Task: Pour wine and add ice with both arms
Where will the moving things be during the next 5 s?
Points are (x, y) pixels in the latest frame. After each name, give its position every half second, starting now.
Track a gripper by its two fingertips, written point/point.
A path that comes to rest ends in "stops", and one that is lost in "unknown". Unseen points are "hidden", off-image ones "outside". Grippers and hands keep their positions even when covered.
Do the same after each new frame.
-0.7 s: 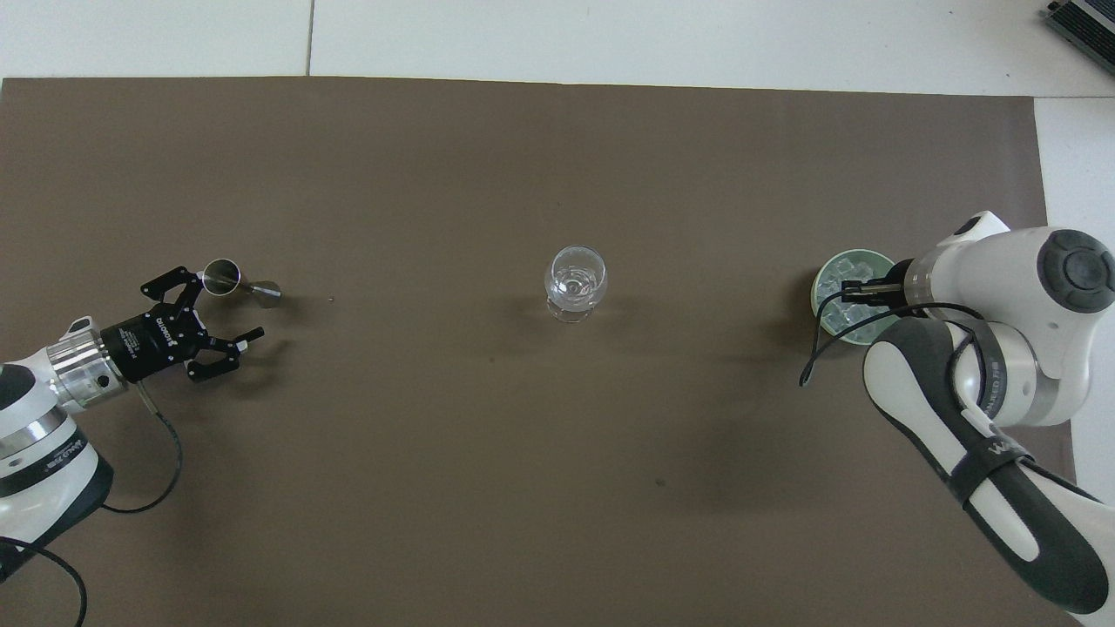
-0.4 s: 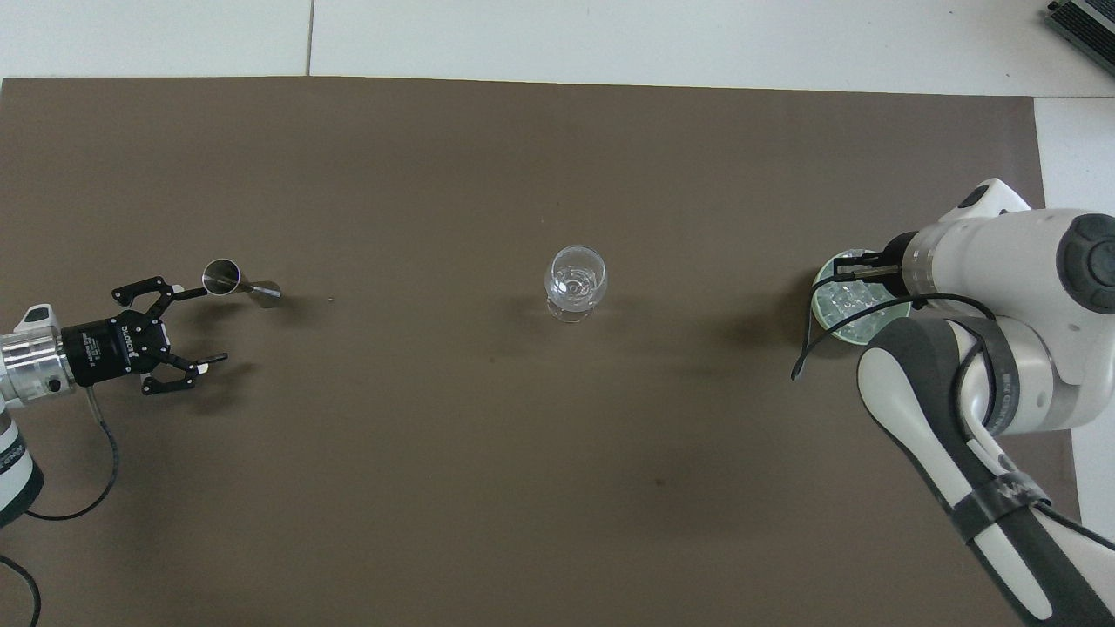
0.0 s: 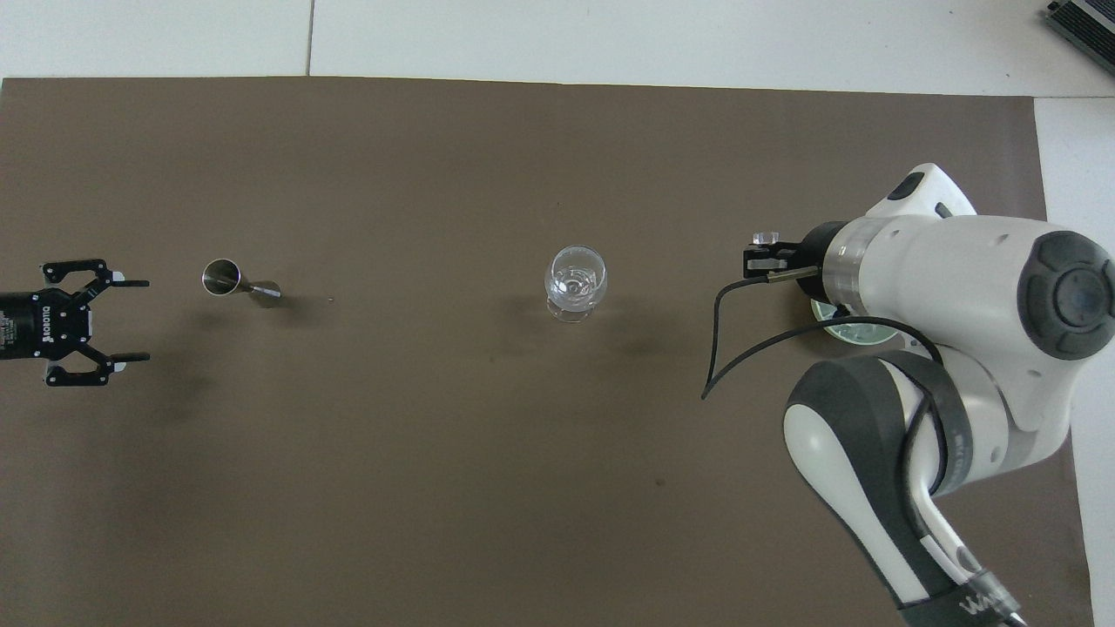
clear ice cube: (763, 240) (638, 250) (612, 254) (582, 272) stops
robot's left gripper: (145, 284)/(146, 350) (103, 285)/(87, 353) (66, 288)/(31, 349) (36, 276)/outside (24, 251)/outside (40, 256)/outside (73, 299)/outside (69, 305)/outside (89, 306)/outside (67, 311)/outside (78, 328)/outside
robot's right gripper: (769, 252)/(752, 254) (648, 263)/(632, 262) (603, 278)/(587, 276) (596, 284)/(579, 282) (595, 284)/(578, 282) (595, 284)/(577, 282) (596, 283)/(575, 281) (630, 275)/(583, 268) (787, 295)/(713, 280) (936, 275)/(844, 275) (969, 266)/(877, 274)

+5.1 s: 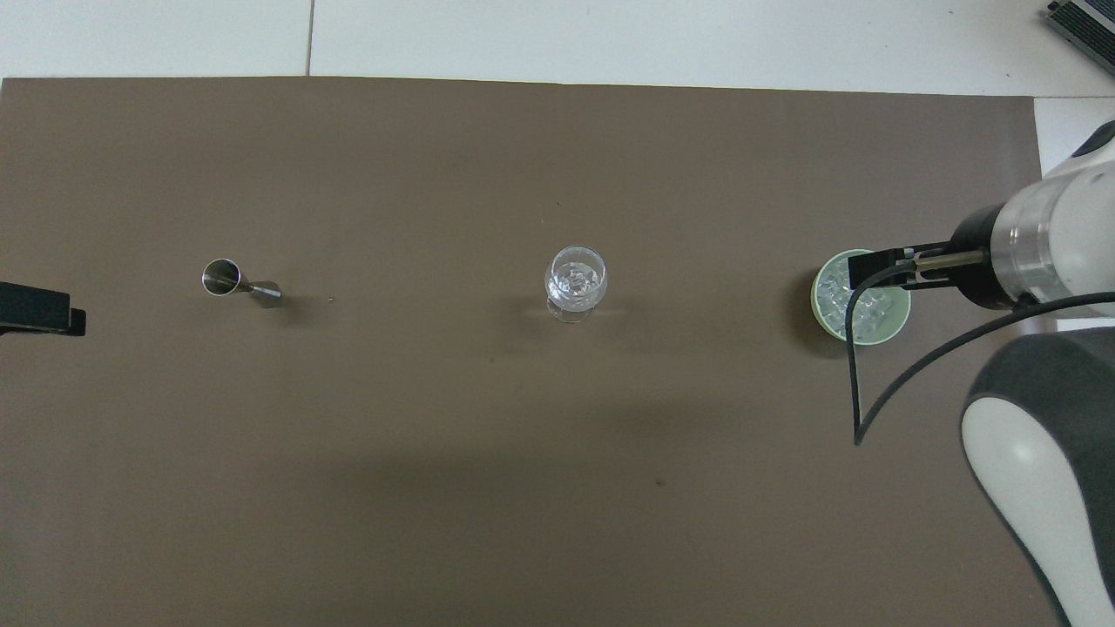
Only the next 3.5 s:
robot's right gripper: (971, 266)/(879, 274) (967, 265)/(875, 273) (981, 269)/(887, 277) (1010, 270)/(914, 271) (1005, 271)/(911, 271) (1003, 272)/(910, 273) (1002, 272)/(909, 273) (1018, 277)/(924, 275)

